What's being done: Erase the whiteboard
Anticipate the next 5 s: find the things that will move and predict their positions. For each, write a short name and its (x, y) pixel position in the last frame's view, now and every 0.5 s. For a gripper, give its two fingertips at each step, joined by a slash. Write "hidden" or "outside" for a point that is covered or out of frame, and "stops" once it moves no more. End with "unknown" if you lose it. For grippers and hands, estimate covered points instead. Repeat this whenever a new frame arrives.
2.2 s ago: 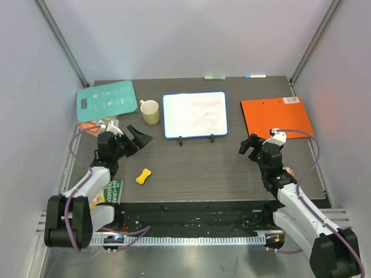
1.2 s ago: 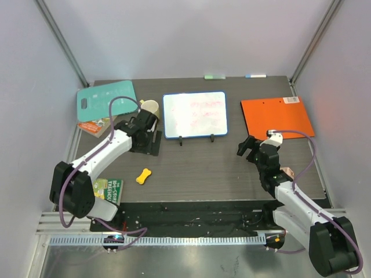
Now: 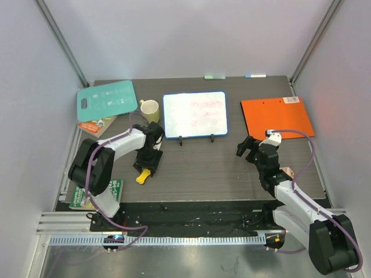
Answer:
yellow bone-shaped eraser: (143, 176) (142, 176) (147, 167) (157, 151) (157, 153) (156, 155) (155, 155) (154, 155) (156, 151) hidden hidden
robot's left gripper: (142, 173)/(152, 175) (143, 174)/(150, 175) (149, 160)/(156, 160) (157, 147)/(164, 147) (154, 152)/(167, 152) (151, 154)/(163, 154) (151, 154)/(160, 154) (154, 155)/(157, 155) (157, 150)/(160, 150) (169, 117)/(172, 118) (179, 119)/(181, 119)
robot's right gripper: (239, 145)/(257, 150) (239, 145)/(257, 150) (239, 146)/(257, 152) (238, 147)/(256, 152) (238, 145)/(256, 151) (238, 146)/(256, 152) (238, 146)/(256, 152) (238, 146)/(256, 152) (231, 133)/(249, 137) (230, 88)/(242, 91) (229, 96)/(238, 100)

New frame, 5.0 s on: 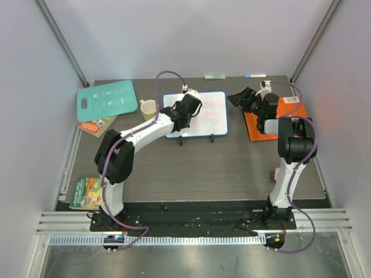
robot's left gripper: (179, 119)/(182, 120) (178, 117)/(180, 118) (178, 115)/(181, 116) (179, 114)/(182, 115) (179, 113)/(182, 113) (177, 106)/(180, 106) (190, 102)/(192, 103) (195, 109)/(197, 110) (182, 110)/(184, 110) (175, 110)/(178, 110) (184, 112)/(187, 112)
robot's right gripper: (229, 97)/(239, 101) (225, 94)/(228, 96) (221, 91)/(223, 92) (220, 93)/(221, 94) (219, 95)/(219, 96) (221, 101)/(221, 101) (223, 103)/(223, 103) (224, 103)/(224, 103) (222, 104)/(223, 104) (222, 104)/(223, 104) (226, 105)/(226, 105)

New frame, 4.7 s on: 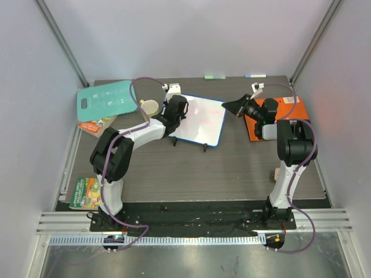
robot's left gripper: (176, 110)/(178, 110) (191, 114)/(193, 114) (176, 118)/(179, 118) (193, 119)/(195, 119) (186, 122)/(188, 121) (169, 120)/(171, 119) (200, 118)/(203, 118) (185, 121)/(188, 121) (168, 120)/(170, 120) (193, 119)/(196, 119) (194, 122)/(196, 122)

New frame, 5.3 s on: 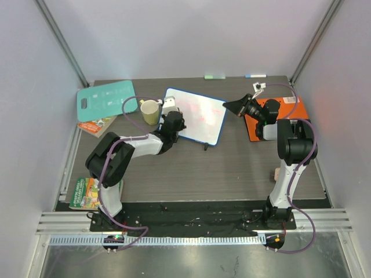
robot's left gripper: (178, 118)/(180, 117) (170, 115)/(173, 115) (215, 110)/(218, 111) (207, 117)/(210, 118) (187, 113)/(190, 113) (219, 114)/(222, 115) (212, 122)/(215, 122) (210, 123)/(213, 123) (219, 110)/(221, 111) (185, 99)/(188, 98) (219, 108)/(222, 109)

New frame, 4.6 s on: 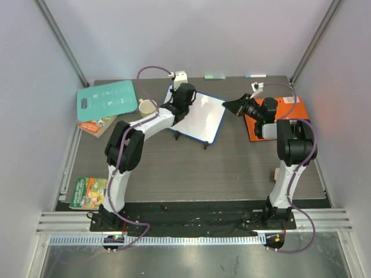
robot's left gripper: (183, 97)/(185, 97) (220, 109)/(223, 110) (220, 115)/(223, 115) (217, 122)/(220, 122) (201, 122)/(203, 122) (209, 112)/(212, 112) (206, 112)/(209, 112) (206, 128)/(209, 128) (194, 111)/(196, 110) (165, 99)/(168, 98) (191, 94)/(194, 94)

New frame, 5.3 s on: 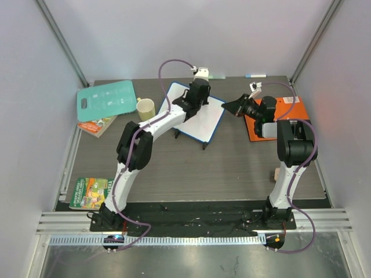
robot's left gripper: (201, 94)/(203, 95) (169, 88)/(172, 88) (185, 104)/(188, 104) (170, 113)/(173, 112) (185, 113)/(188, 113) (201, 116)/(204, 116) (183, 114)/(186, 114) (210, 122)/(213, 122) (203, 120)/(206, 120) (178, 117)/(181, 116) (184, 116)/(187, 116)

